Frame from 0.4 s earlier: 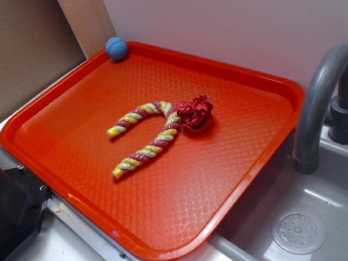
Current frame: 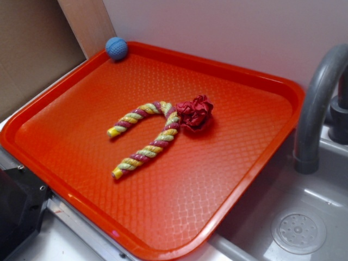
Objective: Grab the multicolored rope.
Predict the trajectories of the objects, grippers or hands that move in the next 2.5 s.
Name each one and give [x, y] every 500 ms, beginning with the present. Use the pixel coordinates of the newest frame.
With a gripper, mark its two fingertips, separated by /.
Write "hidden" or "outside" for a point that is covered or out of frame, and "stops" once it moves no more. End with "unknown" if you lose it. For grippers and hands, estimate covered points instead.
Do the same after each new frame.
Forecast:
robot gripper: outside [39, 27]/[73, 37] [84, 64]/[114, 83] [112, 98]/[138, 121] [126, 111]/[149, 133] [128, 115]/[143, 132]

